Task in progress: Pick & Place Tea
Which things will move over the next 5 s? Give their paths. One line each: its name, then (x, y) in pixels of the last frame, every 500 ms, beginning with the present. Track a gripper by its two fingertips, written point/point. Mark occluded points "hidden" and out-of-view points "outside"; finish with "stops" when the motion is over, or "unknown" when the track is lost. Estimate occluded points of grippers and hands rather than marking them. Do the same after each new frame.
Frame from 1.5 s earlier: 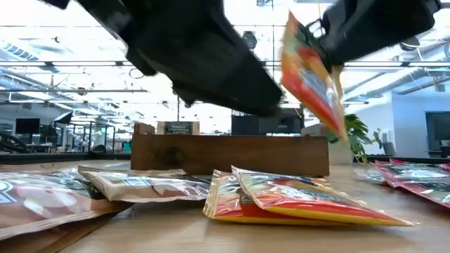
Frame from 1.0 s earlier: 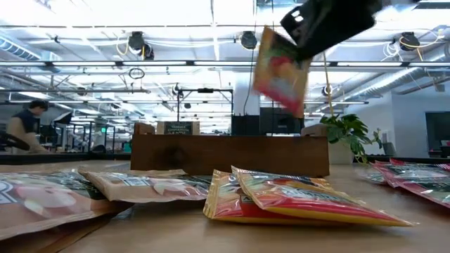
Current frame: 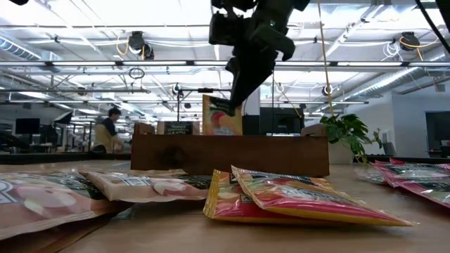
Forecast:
orange mango tea packet: (222, 119) (224, 126) (226, 132) (225, 134) (223, 136) (221, 138) (220, 142) (219, 143) (220, 144) (221, 145) (225, 144)
left gripper: outside outside outside outside outside outside outside (44, 4)/(38, 8) (52, 6)/(46, 14) (56, 7)/(49, 16) (56, 10)/(49, 18)
right gripper: (232, 111)/(231, 108) (235, 119)/(233, 116) (237, 126)/(234, 123) (234, 119)/(230, 116) (230, 107)/(223, 105) (226, 96)/(217, 94) (224, 122)/(216, 119) (226, 131)/(219, 127) (229, 133)/(224, 130) (231, 134)/(226, 131) (235, 132)/(230, 129)

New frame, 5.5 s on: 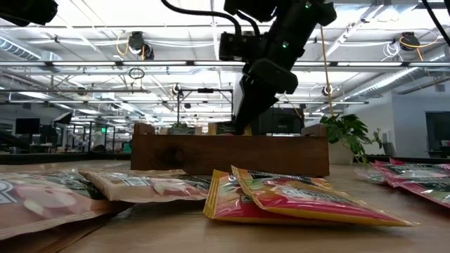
red strawberry tea packet: (418, 173) (418, 173) (418, 173) (418, 173) (418, 173) (418, 173) (418, 173) (415, 174) (412, 175) (409, 175) (405, 175)
left gripper: (56, 10)/(49, 18) (56, 10)/(49, 18) (56, 10)/(49, 19) (56, 12)/(48, 21) (129, 44)/(121, 56) (255, 15)/(228, 50) (415, 91)/(304, 103) (447, 141)/(361, 143) (445, 177)/(414, 176) outside outside
right gripper: (240, 134)/(236, 131) (238, 138)/(233, 135) (250, 121)/(243, 117) (308, 47)/(297, 43) (423, 44)/(384, 45) (449, 69)/(421, 71) outside outside (449, 116)/(435, 111) outside outside

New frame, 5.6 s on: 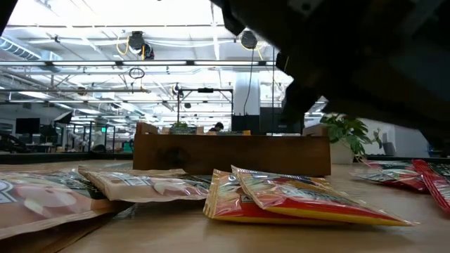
red strawberry tea packet: (401, 174) (401, 174) (401, 174) (401, 174) (401, 174) (398, 174) (396, 172) (393, 171) (392, 171) (389, 170) (388, 169)

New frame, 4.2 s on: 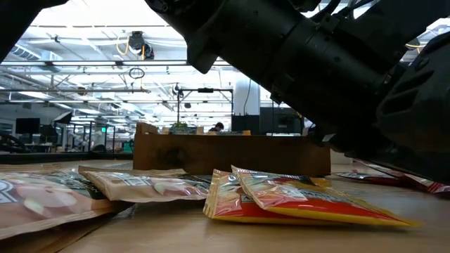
red strawberry tea packet: hidden hidden hidden (344, 69) (299, 89) (287, 115) (283, 120) (283, 128) (283, 139) (279, 147) (278, 147)
left gripper: outside outside outside (211, 17)/(207, 23) (186, 33)/(180, 41) (181, 37)/(176, 46) (181, 38)/(175, 48) (181, 39)/(175, 48) (181, 39)/(175, 48) (192, 35)/(172, 53) (253, 54)/(190, 96)
right gripper: outside outside outside (364, 64)/(359, 58) (313, 83)/(309, 78) (299, 110)/(296, 106) (295, 115)/(292, 112) (296, 124)/(292, 120) (297, 134)/(292, 131) (294, 108)/(283, 109) (328, 37)/(296, 48)

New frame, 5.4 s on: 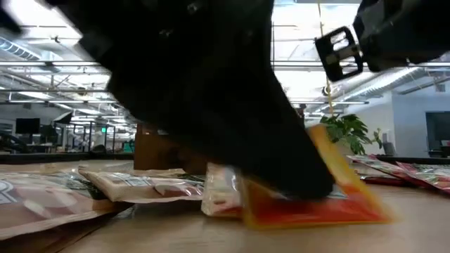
orange mango tea packet: (304, 183) (295, 200) (303, 197) (322, 192) (321, 190) (321, 188) (321, 189) (302, 122) (275, 52) (298, 32) (319, 45)
orange mango tea packet: (257, 193) (256, 190) (261, 186) (269, 180) stops
beige cinnamon apple tea packet: (148, 186) (150, 187) (166, 189) (189, 189) (195, 189) (200, 190) stops
red strawberry tea packet: (388, 169) (388, 169) (390, 170) (396, 172) (401, 173) (406, 174) stops
left gripper: (325, 193)/(316, 191) (296, 197)/(289, 194) (292, 201)/(285, 199) (312, 194)/(306, 192) (319, 193)/(313, 191) (326, 192)/(319, 190) (327, 193)/(320, 192) (259, 4)/(173, 31) outside (277, 4)/(249, 12) (290, 18)/(262, 36)
right gripper: (376, 65)/(332, 76) (338, 139)/(315, 116) (327, 145)/(305, 121) (334, 174)/(314, 147) (336, 174)/(314, 153) (339, 174)/(315, 158) (325, 181)/(316, 177) (322, 103)/(320, 97) (296, 44)/(298, 40) (320, 22)/(323, 18) (335, 41)/(337, 37)

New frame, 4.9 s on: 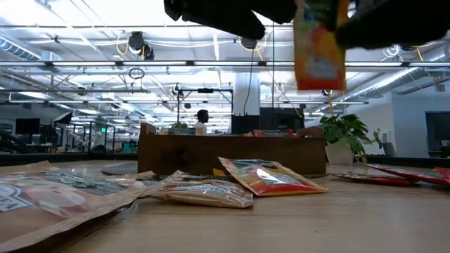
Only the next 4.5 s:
orange mango tea packet: (321, 41) (310, 64) (309, 56) (307, 59) (300, 67) (296, 71) (296, 71) (295, 74) (282, 83) (247, 78)
left gripper: (288, 18)/(260, 35) (298, 21)/(269, 41) (294, 34)/(285, 40) (290, 39)/(284, 44) (283, 47)/(276, 51) (279, 51)/(273, 55) (278, 51)/(272, 56) (278, 51)/(271, 56) (215, 26)/(210, 35) (140, 43)/(134, 52)
right gripper: (336, 38)/(338, 34) (331, 55)/(333, 51) (331, 51)/(333, 47) (343, 51)/(335, 53) (327, 52)/(329, 55) (312, 53)/(323, 54) (312, 53)/(319, 52) (312, 56)/(315, 51) (296, 69)/(298, 61) (257, 65)/(258, 59)

